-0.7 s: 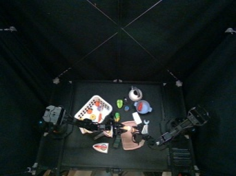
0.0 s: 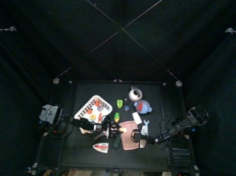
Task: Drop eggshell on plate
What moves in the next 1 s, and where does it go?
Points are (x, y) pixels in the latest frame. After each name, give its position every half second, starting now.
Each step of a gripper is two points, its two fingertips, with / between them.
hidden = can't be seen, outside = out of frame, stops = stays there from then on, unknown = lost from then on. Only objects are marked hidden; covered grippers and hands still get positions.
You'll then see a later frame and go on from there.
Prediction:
right gripper: (132, 134)/(133, 130) (128, 130)/(129, 127) (127, 127)/(129, 124)

